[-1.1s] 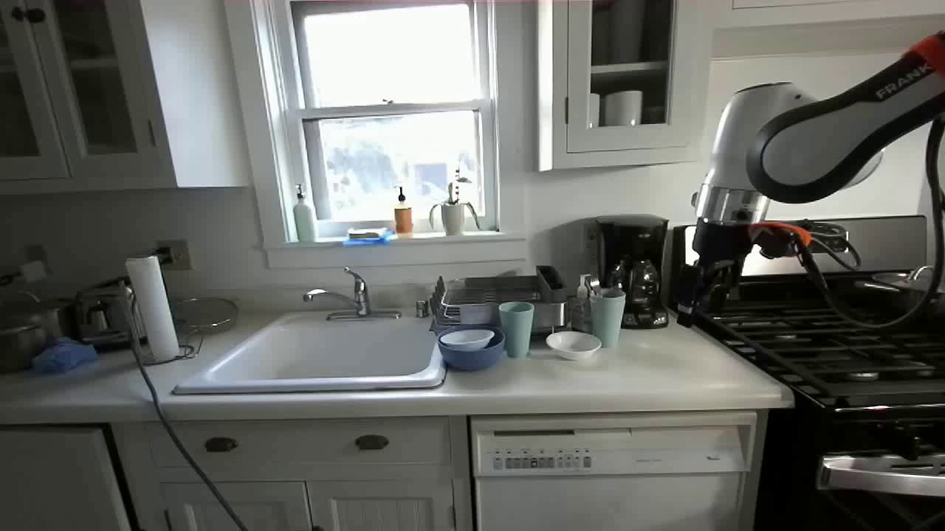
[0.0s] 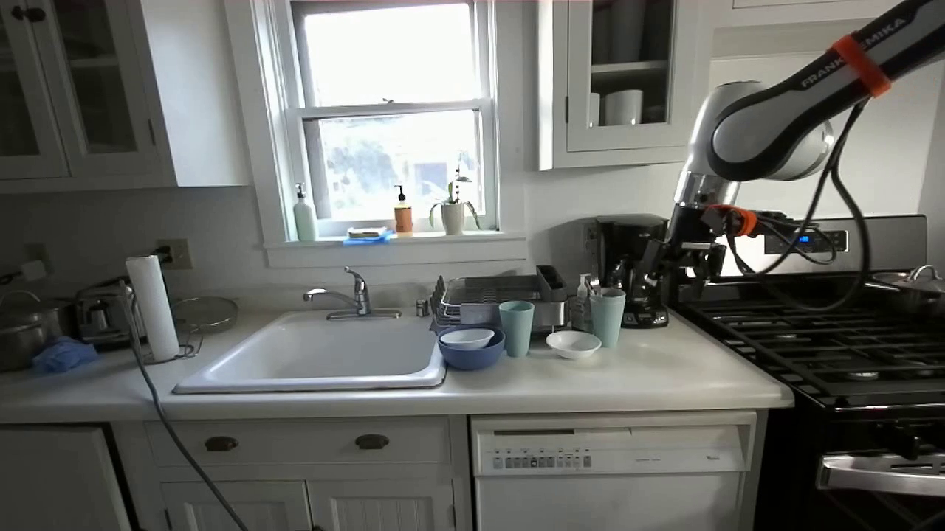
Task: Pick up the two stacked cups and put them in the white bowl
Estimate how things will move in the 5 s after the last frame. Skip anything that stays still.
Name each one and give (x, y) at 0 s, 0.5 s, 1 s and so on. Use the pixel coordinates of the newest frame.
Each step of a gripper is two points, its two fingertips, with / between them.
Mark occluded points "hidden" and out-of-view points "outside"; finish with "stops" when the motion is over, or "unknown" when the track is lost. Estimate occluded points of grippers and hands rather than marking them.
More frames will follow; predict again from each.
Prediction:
stacked teal cups: (607, 317) (607, 317) (607, 317) (607, 317) (607, 317) (607, 317) (607, 317) (605, 316) (605, 305) (603, 294) (593, 302)
gripper: (691, 297)/(652, 298) (682, 299)/(639, 292) (661, 300)/(621, 288) (649, 304)/(617, 288) (642, 311)/(618, 293) (637, 313)/(616, 296) (630, 312)/(617, 302) (621, 309)/(619, 308) (627, 294)/(625, 293) (624, 282)/(621, 281) (611, 289)/(608, 288)

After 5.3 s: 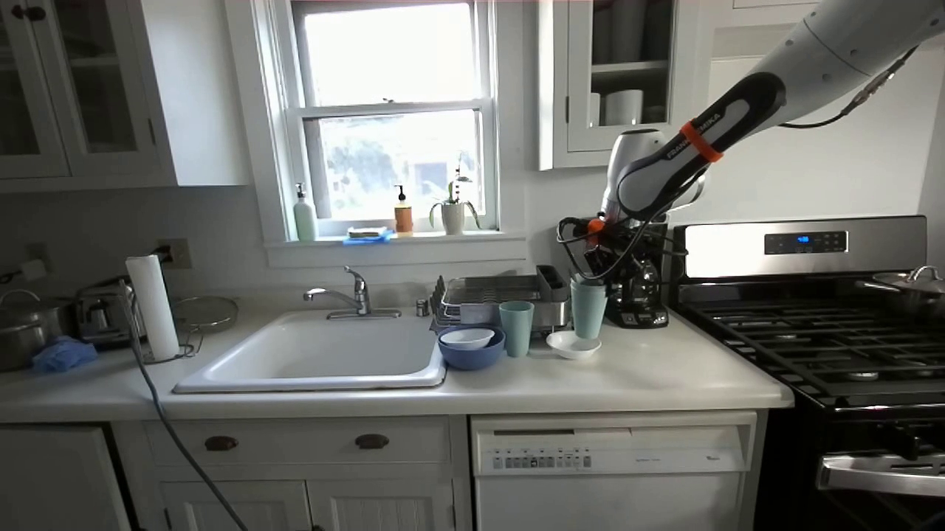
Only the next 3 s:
gripper: (608, 295)/(605, 294) (598, 301)/(596, 300) (593, 305)/(591, 304) (593, 312)/(591, 311) (594, 313)/(585, 310) (599, 303)/(573, 294) (614, 282)/(577, 272)

